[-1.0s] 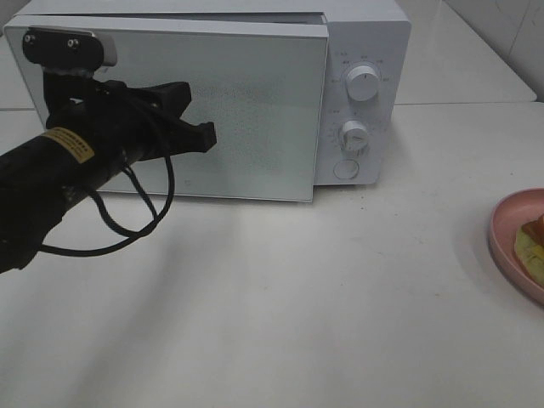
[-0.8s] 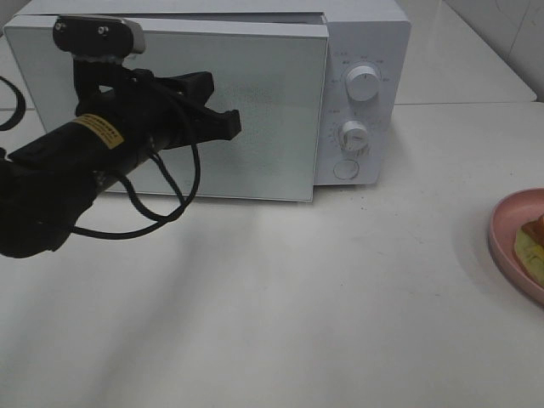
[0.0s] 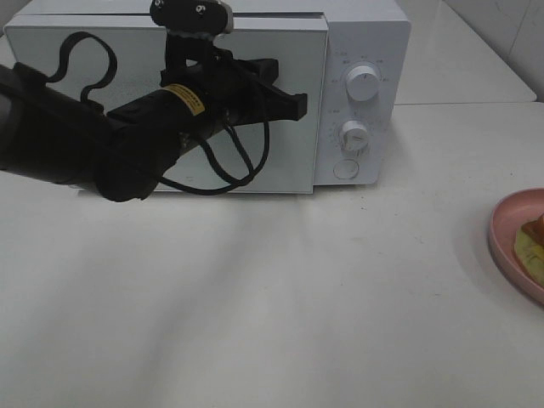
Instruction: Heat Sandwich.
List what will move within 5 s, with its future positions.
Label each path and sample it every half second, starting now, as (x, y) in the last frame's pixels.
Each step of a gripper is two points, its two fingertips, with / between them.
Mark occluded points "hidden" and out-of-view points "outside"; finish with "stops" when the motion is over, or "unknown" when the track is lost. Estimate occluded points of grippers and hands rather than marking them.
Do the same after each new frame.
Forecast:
black robot gripper: (275, 69)/(304, 105) (272, 66)/(302, 101) (268, 64)/(299, 97) (274, 91)/(296, 119) (286, 139)/(292, 158) outside outside outside outside outside outside

